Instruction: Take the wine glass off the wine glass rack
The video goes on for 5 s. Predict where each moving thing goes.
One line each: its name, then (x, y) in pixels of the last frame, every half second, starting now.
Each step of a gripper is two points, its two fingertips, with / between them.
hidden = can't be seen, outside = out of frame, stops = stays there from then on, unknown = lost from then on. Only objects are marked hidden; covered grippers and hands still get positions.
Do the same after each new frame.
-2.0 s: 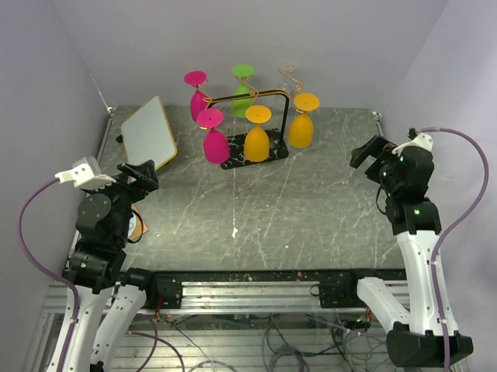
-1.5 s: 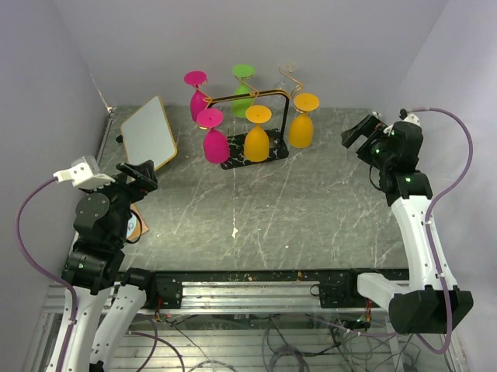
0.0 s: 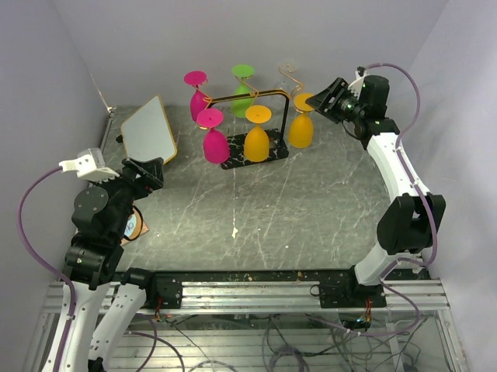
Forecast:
orange plastic wine glass: (303, 123) (303, 123) (304, 123) (310, 121) (312, 120) (308, 120) (302, 119) (305, 113) (331, 117) (321, 165) (267, 185)
robot's left gripper: (136, 167)/(159, 157) (137, 167)/(160, 158) (138, 167)/(161, 158) (138, 167)/(161, 158) (138, 167)/(161, 158) (138, 167)/(161, 158) (138, 167)/(161, 158) (138, 167)/(161, 158) (143, 165)/(166, 158) (165, 164)/(184, 162) (197, 177)/(206, 174)
robot's right gripper: (307, 101)/(316, 108) (309, 101)/(314, 105) (311, 100)/(314, 102) (312, 98)/(313, 99) (313, 95)/(313, 96) (309, 99)/(309, 100) (305, 94)/(305, 95) (306, 93)/(306, 94) (336, 86)/(336, 87) (332, 141)/(333, 142) (285, 166)/(285, 166)

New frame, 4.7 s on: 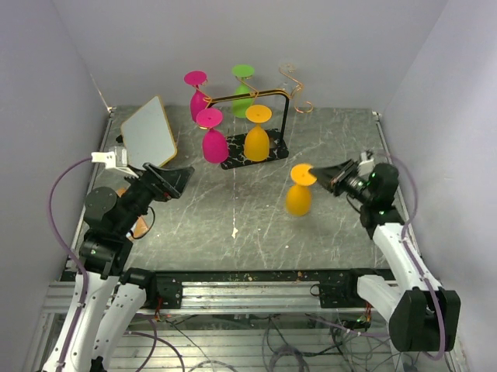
orange plastic wine glass: (300, 192) (252, 182) (239, 177) (234, 176) (223, 183) (197, 195) (172, 204) (163, 203) stops
robot's left gripper: (174, 168)/(191, 167) (206, 181)/(210, 176) (216, 181)/(214, 180) (213, 182)/(213, 182) (213, 184)/(213, 184) (196, 194)/(196, 194) (177, 197)/(177, 197) (173, 195)/(173, 195) (172, 197)/(177, 196) (164, 183)/(181, 181) (182, 172)/(198, 171)
robot's right gripper: (310, 169)/(310, 170) (273, 159)/(273, 159) (267, 150)/(266, 150) (271, 154)/(267, 156) (287, 157)/(285, 169) (300, 161)/(318, 173) (301, 167)/(323, 173) (301, 170)/(323, 174) (299, 171)/(321, 175) (295, 172)/(315, 176) (274, 147)/(291, 153)

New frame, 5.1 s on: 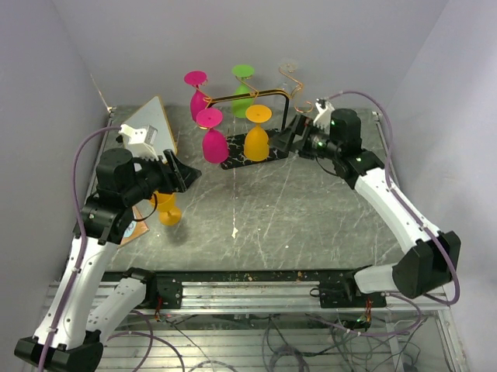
orange plastic wine glass: (257, 136) (257, 136) (257, 136) (257, 136) (261, 136) (265, 132) (266, 129) (255, 125) (253, 124) (256, 122) (269, 127)
robot's right gripper: (270, 142)/(288, 147) (262, 109)/(280, 118) (260, 109)/(274, 116) (262, 111)/(270, 115) (266, 111)/(268, 112) (265, 107)/(266, 108) (267, 107)/(268, 108) (259, 103)/(259, 104) (261, 99)/(261, 100) (262, 98)/(262, 99) (277, 98)/(277, 99)

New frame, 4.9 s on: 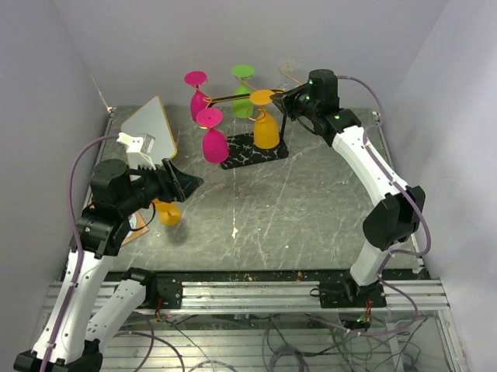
orange plastic wine glass: (265, 122) (281, 142) (247, 161) (235, 152) (232, 159) (224, 163) (202, 169) (181, 174) (172, 173) stops
robot's left gripper: (185, 177)/(201, 179) (188, 176)/(203, 176) (207, 175)/(215, 173) (204, 171)/(209, 171) (210, 167)/(208, 168) (209, 171)/(209, 171) (192, 163)/(192, 163) (180, 174)/(180, 174) (184, 167)/(184, 167) (182, 166)/(182, 166) (179, 171)/(179, 171)
robot's right gripper: (272, 98)/(273, 98) (291, 121)/(291, 122) (261, 144)/(261, 145) (271, 136)/(270, 136) (270, 141)/(269, 141) (270, 144)/(262, 152) (287, 147)/(297, 160) (290, 150)/(306, 160) (292, 153)/(310, 161) stops

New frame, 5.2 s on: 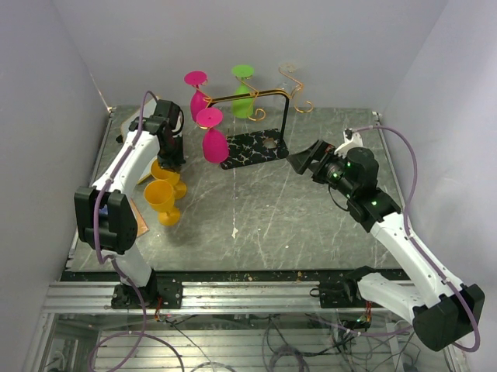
robot's left gripper: (179, 172)/(179, 172) (172, 173)/(178, 172) (165, 167)/(178, 165) (160, 167)/(178, 164) (168, 184)/(187, 181) (168, 188)/(187, 186) (166, 188)/(186, 188) (165, 188)/(184, 189) (163, 189)/(183, 189) (162, 188)/(183, 188) (161, 186)/(182, 185)
robot's right gripper: (289, 156)/(309, 164) (286, 158)/(306, 165) (280, 157)/(299, 164) (257, 148)/(276, 153) (220, 124)/(241, 129) (209, 111)/(230, 116) (208, 115)/(224, 119) (212, 116)/(220, 119) (213, 114)/(217, 116) (214, 112)/(216, 113) (215, 116)/(216, 117)

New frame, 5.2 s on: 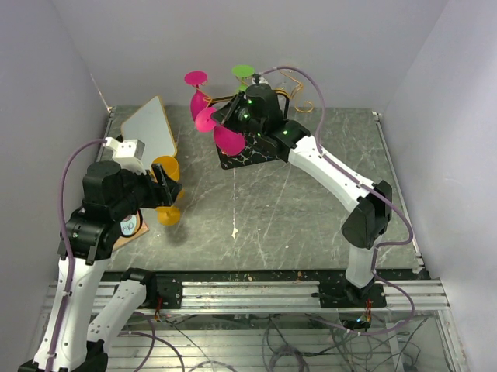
pink plastic wine glass: (222, 133) (209, 132) (207, 128) (215, 128) (225, 134) (229, 141) (227, 149) (220, 159) (213, 178) (195, 211) (180, 230)
robot's left gripper: (160, 184)/(181, 184) (158, 184)/(179, 184) (155, 185)/(177, 185) (155, 184)/(177, 185) (158, 183)/(180, 183) (184, 179)/(199, 175) (198, 171)/(203, 166) (200, 166)/(199, 166) (197, 173)/(197, 173) (202, 214)/(202, 214) (171, 228)/(171, 228)
robot's right gripper: (213, 116)/(214, 116) (203, 113)/(204, 113) (204, 110)/(205, 110) (213, 102)/(213, 103) (226, 110)/(227, 111) (235, 124)/(235, 125) (252, 125)/(251, 126) (254, 130)/(253, 131) (275, 146)/(278, 160) (295, 160)/(316, 171) (293, 164)/(317, 173)

